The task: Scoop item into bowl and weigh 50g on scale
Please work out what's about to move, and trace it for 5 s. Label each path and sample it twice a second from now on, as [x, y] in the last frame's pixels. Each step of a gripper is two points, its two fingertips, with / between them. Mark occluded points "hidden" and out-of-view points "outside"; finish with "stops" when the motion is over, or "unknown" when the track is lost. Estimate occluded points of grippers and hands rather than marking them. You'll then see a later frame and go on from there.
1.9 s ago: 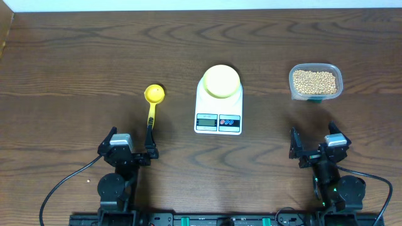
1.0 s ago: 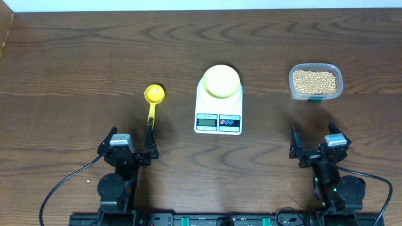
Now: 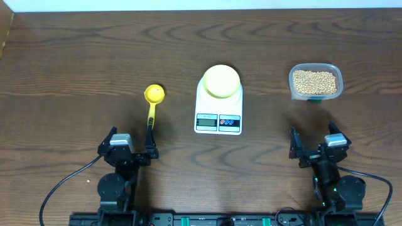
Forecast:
robot's left gripper: [117, 127]/[149, 127] [117, 127]/[149, 127] [117, 127]/[149, 127] [118, 127]/[151, 127] [115, 117]/[149, 116] [137, 112]/[166, 111] [144, 119]/[170, 117] [144, 110]/[170, 109] [143, 106]/[169, 105] [145, 106]/[171, 106] [146, 107]/[170, 106]

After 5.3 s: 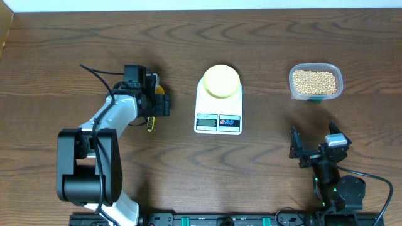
yellow measuring scoop: [153, 105] [154, 105] [155, 105] [156, 104] [155, 105] [153, 104] [152, 104] [151, 103] [146, 83] [142, 54] [151, 49]
robot's left gripper: [148, 107]/[169, 106] [152, 107]/[165, 106] [154, 107]/[163, 107] [155, 107]/[163, 107] [154, 107]/[162, 107] [150, 107]/[157, 106] [148, 107]/[155, 106] [149, 107]/[154, 106] [147, 87]/[151, 85] [142, 55]/[146, 52] [158, 50]/[161, 47]

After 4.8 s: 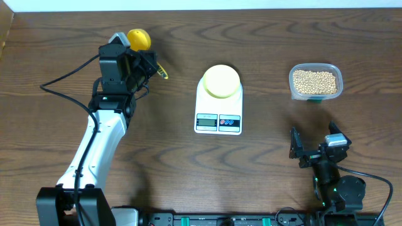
yellow measuring scoop: [146, 50] [158, 47] [174, 49] [193, 53] [208, 58] [214, 62] [214, 63] [259, 53] [319, 54] [332, 64] [325, 73]
robot's left gripper: [151, 54]/[154, 51] [166, 49]/[168, 48] [181, 53]/[181, 50] [200, 56]/[200, 53] [215, 63]/[215, 60] [223, 67]/[223, 64] [223, 67]/[223, 64] [216, 71]/[225, 54] [209, 71]/[229, 70] [192, 72]/[219, 74] [191, 72]/[218, 74]
robot's right gripper: [293, 128]/[328, 123] [292, 127]/[325, 122] [296, 87]/[330, 81] [258, 70]/[274, 57] [211, 82]/[234, 69] [223, 71]/[227, 69] [224, 70]/[224, 70] [255, 52]/[255, 52] [323, 51]/[323, 51] [335, 59]/[335, 59] [328, 67]/[328, 67]

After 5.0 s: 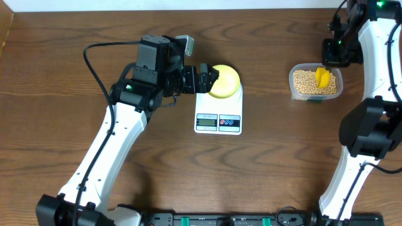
robot's left gripper: [191, 72]/[218, 74] [191, 72]/[218, 74] [191, 72]/[218, 74] [191, 72]/[218, 74] [202, 96]/[203, 96] [213, 132]/[214, 134] [217, 140]/[219, 142] [217, 141]/[224, 160] [216, 131]/[218, 142] [215, 132]/[215, 133] [219, 137]/[220, 143]
robot's right gripper: [328, 67]/[328, 67] [322, 72]/[326, 73] [311, 63]/[342, 64] [314, 44]/[346, 44] stops

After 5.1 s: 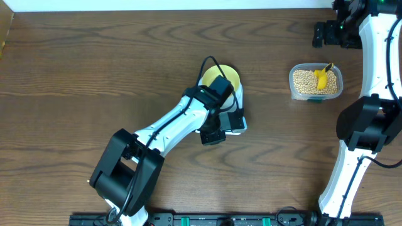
robot's left gripper: [219, 136]/[220, 141] [227, 135]/[227, 145] [223, 132]/[225, 140] [223, 130]/[225, 144] [223, 123]/[225, 146] [222, 126]/[223, 150] [222, 128]/[223, 152] [222, 128]/[222, 152] [222, 127]/[222, 152] [223, 124]/[223, 148] [223, 124]/[223, 149]

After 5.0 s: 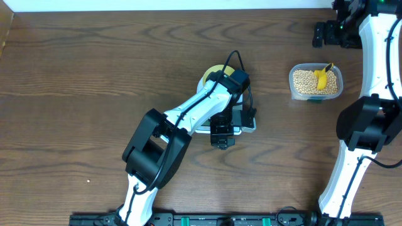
robot's left gripper: [223, 124]/[223, 149] [223, 121]/[225, 146] [223, 124]/[230, 150] [170, 105]/[193, 116] [152, 120]/[177, 126] [152, 108]/[176, 114] [149, 107]/[173, 115] [147, 108]/[171, 116] [145, 108]/[170, 116] [144, 108]/[169, 115] [141, 109]/[166, 117]

